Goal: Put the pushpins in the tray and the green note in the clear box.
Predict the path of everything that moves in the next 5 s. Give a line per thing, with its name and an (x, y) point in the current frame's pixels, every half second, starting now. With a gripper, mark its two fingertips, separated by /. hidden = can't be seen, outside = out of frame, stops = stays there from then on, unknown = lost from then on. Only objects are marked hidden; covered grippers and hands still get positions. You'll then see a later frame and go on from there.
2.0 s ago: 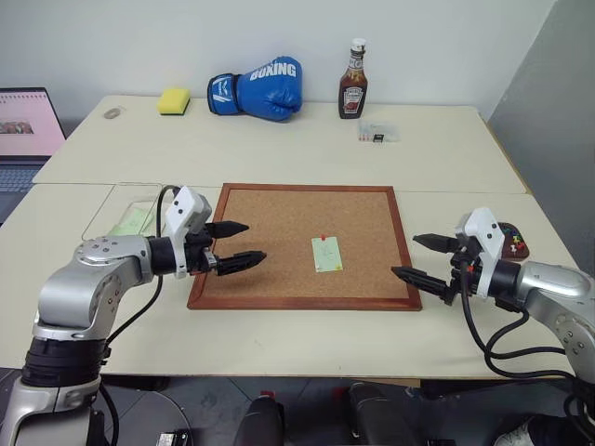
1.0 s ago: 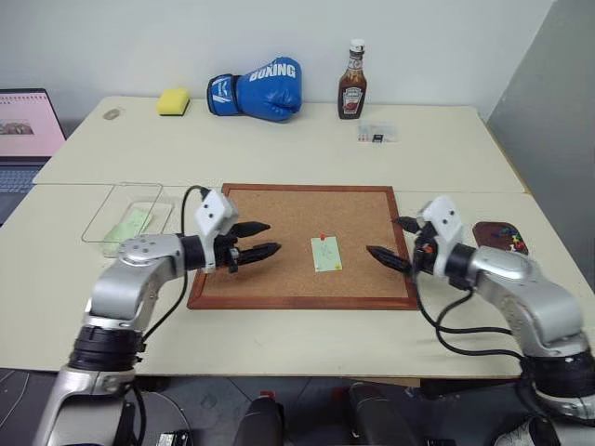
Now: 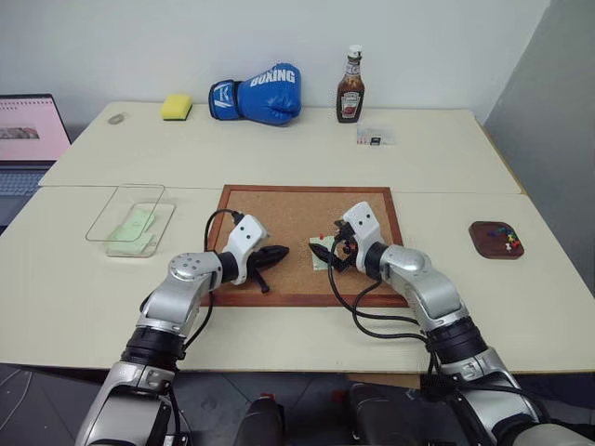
red pushpin: (321, 237) (320, 237) (319, 237) hidden hidden hidden hidden hidden (494, 227) stops
right gripper: (334, 223)/(309, 244) (325, 229)/(313, 240) (318, 232)/(315, 235) (328, 214)/(326, 216) (448, 204)/(446, 206) (480, 229)/(475, 232) (493, 233)/(479, 238) (484, 194)/(444, 201) (350, 240)/(333, 268) (326, 254)/(312, 282) (322, 263)/(316, 272)

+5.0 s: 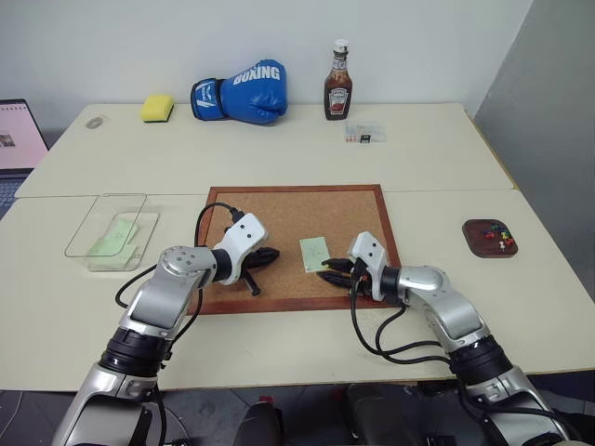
yellow pushpin: (327, 267) hidden hidden hidden hidden hidden hidden (478, 237) stops
right gripper: (322, 263)/(316, 272) (343, 247)/(340, 252) (368, 227)/(366, 231) (440, 226)/(438, 229) (481, 235)/(476, 240) (459, 237)/(452, 245) (397, 248)/(391, 258) (335, 259)/(330, 272) (305, 260)/(299, 272) (301, 264)/(298, 270) (302, 257)/(302, 260)

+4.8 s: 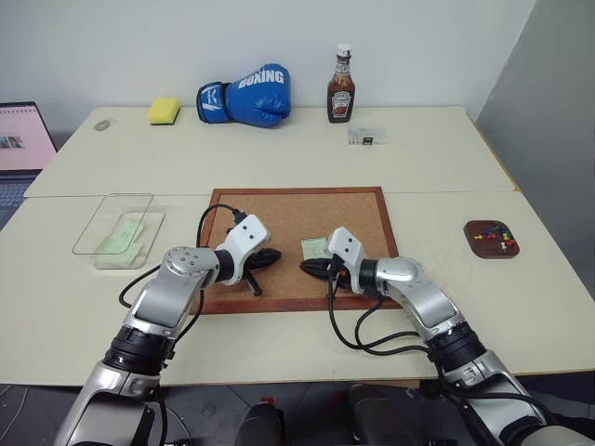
green paper note: (317, 254) (318, 247) (318, 240) (316, 236) (318, 237) (329, 241) (344, 247) (358, 254) (354, 257) (353, 256) (331, 234)
left gripper: (281, 252)/(281, 255) (292, 240)/(298, 252) (304, 228)/(314, 250) (314, 220)/(326, 245) (320, 230)/(322, 237) (333, 237)/(333, 240) (348, 244)/(348, 247) (361, 251)/(361, 254) (356, 255)/(356, 257) (356, 253)/(356, 256) (334, 231)/(334, 234)
right gripper: (301, 264)/(300, 267) (304, 246)/(304, 250) (308, 229)/(307, 232) (306, 218)/(306, 222) (307, 218)/(307, 220) (367, 210)/(366, 213) (442, 201)/(439, 203) (494, 232)/(491, 235) (492, 231)/(486, 237) (502, 224)/(485, 230) (449, 211)/(426, 226)

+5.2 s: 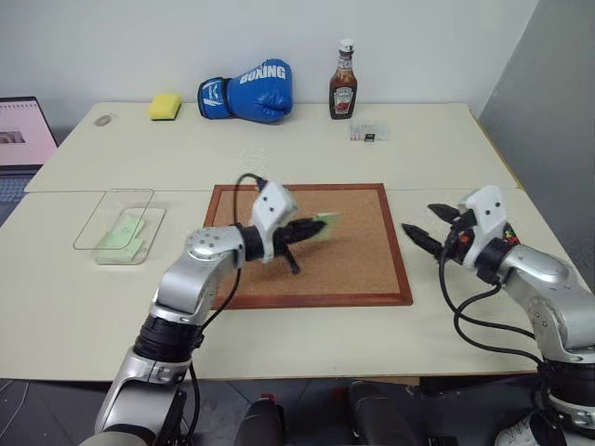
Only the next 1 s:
green paper note: (323, 226) (121, 159) (129, 221)
left gripper: (325, 222)/(325, 225) (123, 160)/(125, 162) (102, 185)/(106, 186)
right gripper: (428, 205)/(402, 224) (330, 179)/(308, 212) (318, 178)/(298, 212)

